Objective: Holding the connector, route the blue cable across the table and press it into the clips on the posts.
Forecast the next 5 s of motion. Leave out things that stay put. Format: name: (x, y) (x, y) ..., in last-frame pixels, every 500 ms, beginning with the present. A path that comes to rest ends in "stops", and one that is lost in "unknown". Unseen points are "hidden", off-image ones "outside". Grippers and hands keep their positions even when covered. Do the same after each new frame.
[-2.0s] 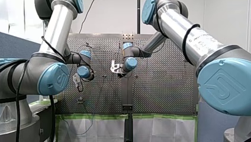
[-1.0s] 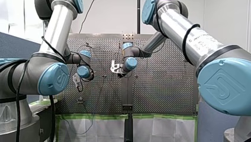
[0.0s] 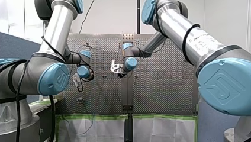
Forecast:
robot's left gripper: (92, 76) (92, 76) (92, 76) (92, 76) (92, 76) (92, 76) (92, 76) (91, 81) (91, 81) (91, 81) (92, 80)
robot's right gripper: (119, 75) (119, 75) (119, 75) (119, 75) (119, 75) (119, 75) (119, 75) (120, 83) (120, 90) (120, 90) (123, 86)

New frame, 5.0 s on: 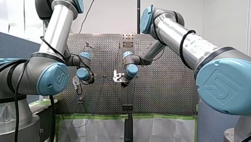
blue cable with connector: (89, 100) (89, 99) (89, 98) (89, 97) (88, 96) (88, 95) (89, 94) stops
robot's left gripper: (92, 80) (94, 73) (93, 75) (97, 76) (102, 77) (109, 71) (114, 72) (112, 69) (112, 71) (112, 75) (111, 73)
robot's right gripper: (123, 86) (124, 74) (124, 70) (124, 70) (124, 71) (126, 71) (126, 70) (126, 70) (126, 68) stops

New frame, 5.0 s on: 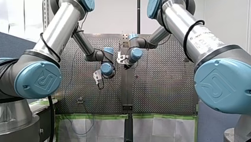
blue cable with connector: (89, 93) (90, 90) (91, 86) (92, 83) (92, 82) (92, 81) (92, 80) (93, 80) stops
robot's left gripper: (111, 73) (113, 67) (114, 58) (115, 53) (113, 48) (112, 47) (113, 48) (109, 48) (112, 50) (112, 52) (116, 50)
robot's right gripper: (125, 67) (125, 56) (127, 47) (128, 42) (128, 42) (129, 41) (129, 44) (133, 45) (133, 45) (136, 45) (137, 44)

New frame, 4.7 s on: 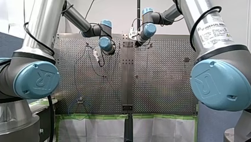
blue cable with connector: (93, 78) (94, 78) (95, 77) (95, 76) (95, 76) (95, 76) (96, 76) (96, 76) (96, 75) (97, 75) (98, 74)
robot's left gripper: (112, 50) (118, 50) (122, 42) (125, 40) (126, 45) (126, 41) (127, 44) (127, 45) (128, 45) (127, 50) (126, 55)
robot's right gripper: (136, 45) (137, 44) (141, 45) (143, 42) (142, 42) (143, 42) (143, 42) (143, 42) (142, 42) (142, 46) (141, 54)

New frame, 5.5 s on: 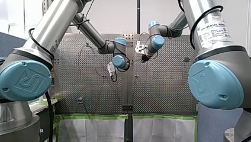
blue cable with connector: (99, 73) (100, 73) (101, 73) (101, 73) (102, 73) (103, 72) (103, 72) (104, 71) stops
robot's left gripper: (127, 66) (126, 74) (127, 79) (128, 75) (129, 76) (130, 77) (129, 74) (129, 78) (131, 80) (131, 79) (134, 78)
robot's right gripper: (143, 60) (144, 66) (144, 72) (148, 78) (151, 77) (153, 77) (155, 77) stops

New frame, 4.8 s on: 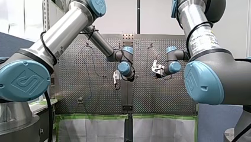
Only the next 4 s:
robot's left gripper: (133, 77) (137, 79) (146, 73) (149, 76) (149, 79) (149, 75) (148, 82) (148, 82) (149, 79)
robot's right gripper: (156, 75) (157, 76) (161, 77) (164, 79) (164, 79) (164, 79) (164, 79) (164, 79) (163, 76)

